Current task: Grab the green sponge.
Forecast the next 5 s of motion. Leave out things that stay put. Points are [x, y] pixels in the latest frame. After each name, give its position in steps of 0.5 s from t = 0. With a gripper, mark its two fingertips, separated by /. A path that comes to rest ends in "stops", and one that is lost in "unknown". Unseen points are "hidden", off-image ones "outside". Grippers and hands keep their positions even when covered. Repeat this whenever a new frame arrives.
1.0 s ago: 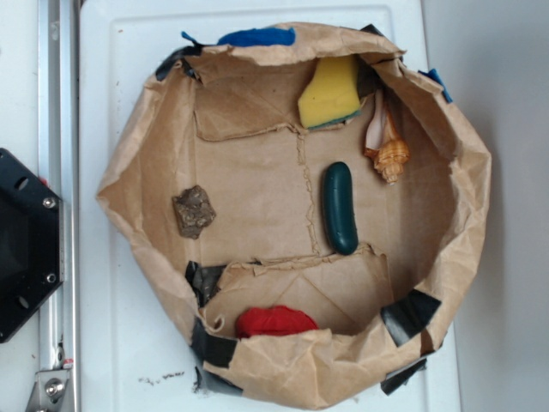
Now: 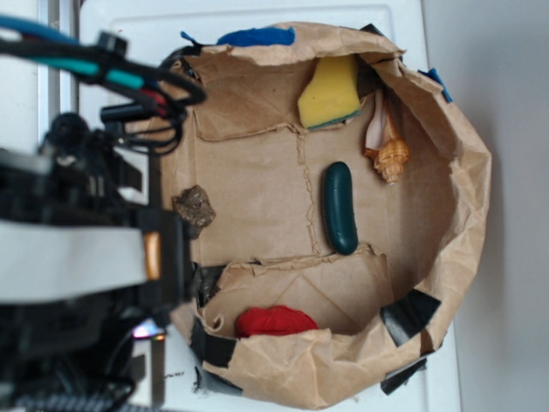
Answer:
black robot gripper: [148, 335]/[137, 179] [168, 320]/[160, 166] [221, 290]/[212, 147] [273, 261]/[265, 127] [323, 236]/[313, 107] [343, 230]/[332, 100] [352, 223]/[341, 94] [346, 199]/[325, 84] [358, 180]/[326, 73] [353, 172]/[322, 69] [349, 163]/[317, 64]

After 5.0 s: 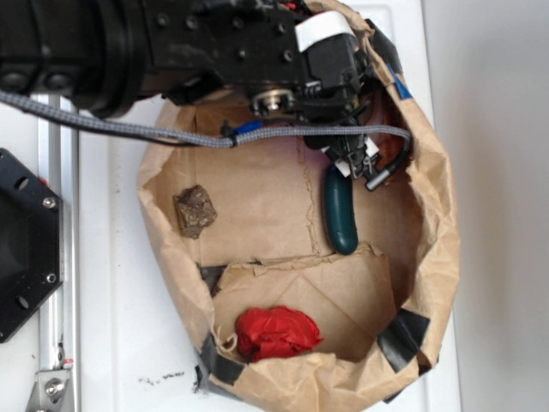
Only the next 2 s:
black robot gripper: [349, 163]/[317, 64] [345, 151]/[314, 60] [335, 154]/[309, 69] stops

